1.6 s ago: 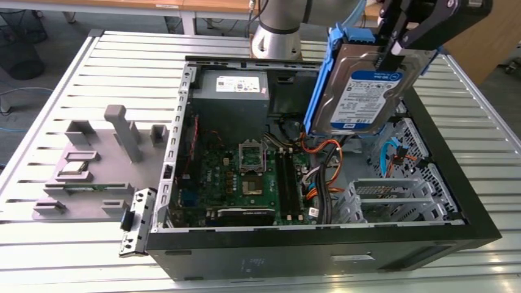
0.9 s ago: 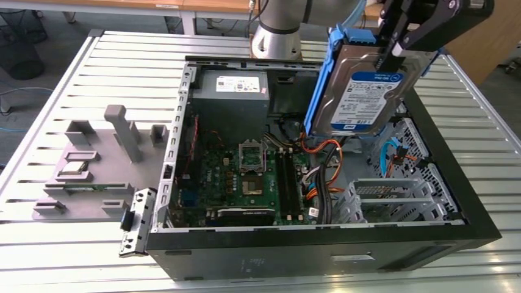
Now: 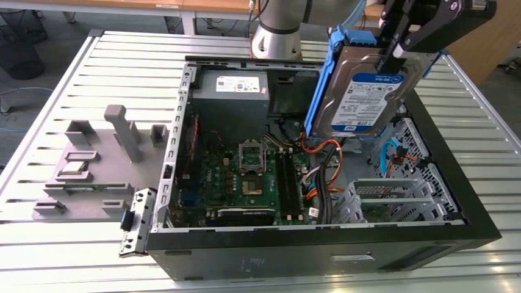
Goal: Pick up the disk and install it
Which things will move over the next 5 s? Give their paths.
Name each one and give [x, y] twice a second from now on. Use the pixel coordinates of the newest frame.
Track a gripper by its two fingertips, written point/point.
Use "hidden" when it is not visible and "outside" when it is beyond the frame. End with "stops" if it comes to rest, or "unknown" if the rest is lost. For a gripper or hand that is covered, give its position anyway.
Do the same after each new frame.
hard disk in blue caddy: [368, 86] [368, 88] [369, 90] [371, 95] [372, 99] [373, 103] [375, 106] stops
gripper: [375, 55]/[382, 70] [376, 56]/[383, 71] [377, 57]/[384, 72] [378, 60]/[385, 76] [380, 67]/[387, 83] [382, 71]/[390, 88] [384, 75]/[392, 93] stops

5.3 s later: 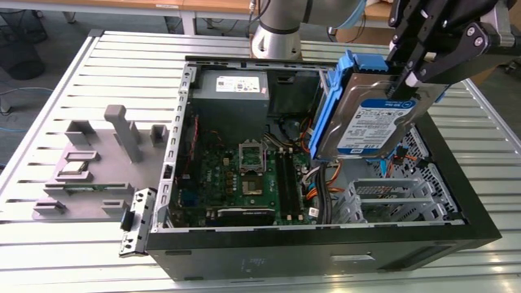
hard disk in blue caddy: [376, 110] [377, 111] [381, 113] [384, 116] [387, 123] [390, 129] [393, 133] [401, 136] [410, 140] [418, 142] [426, 144]
gripper: [385, 78]/[393, 96] [386, 79]/[393, 97] [391, 81]/[399, 98] [395, 85]/[403, 103] [398, 92]/[407, 110] [401, 98]/[410, 117] [405, 103]/[414, 122] [416, 106]/[425, 126] [426, 109]/[436, 129] [436, 112]/[446, 131] [444, 114]/[454, 134]

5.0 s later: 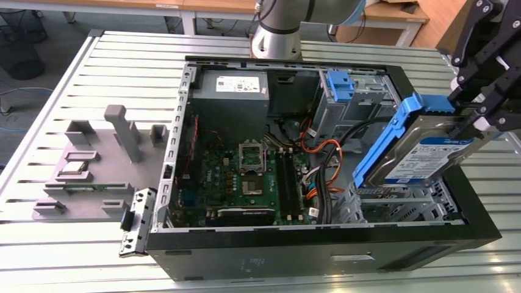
hard disk in blue caddy: [426, 144] [429, 147] [431, 149] [430, 150] [429, 152] stops
gripper: [444, 114]/[454, 134] [448, 118]/[459, 138] [450, 120]/[461, 140] [449, 121]/[460, 141] [447, 125]/[457, 144] [447, 126]/[458, 146] stops

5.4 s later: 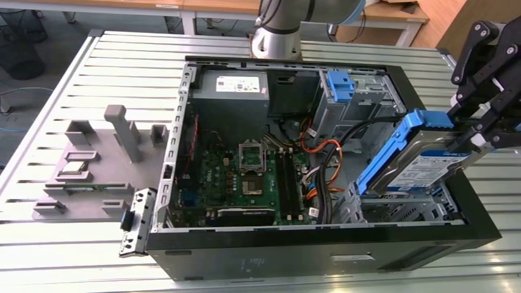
hard disk in blue caddy: [427, 155] [426, 155] [425, 156] [424, 157] [421, 159] [418, 161] [415, 165] [410, 171] [402, 179] [394, 187] [386, 195]
gripper: [443, 128]/[453, 147] [443, 127]/[452, 146] [442, 128]/[451, 147] [440, 130]/[449, 149] [438, 133]/[446, 152] [435, 136]/[443, 155] [431, 140]/[439, 159] [427, 145]/[434, 163] [423, 150]/[429, 168] [420, 153]/[426, 171] [419, 153]/[426, 171]

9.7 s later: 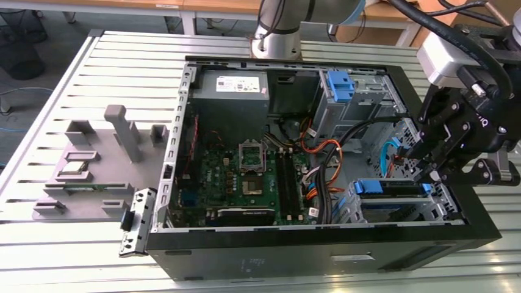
gripper: [413, 157]/[421, 179] [414, 156]/[421, 178] [413, 155]/[421, 177] [412, 153]/[420, 175] [411, 152]/[419, 174] [410, 152]/[418, 173] [410, 151]/[418, 173] [410, 151]/[418, 173] [409, 149]/[416, 171] [408, 147]/[415, 168] [407, 146]/[415, 166]

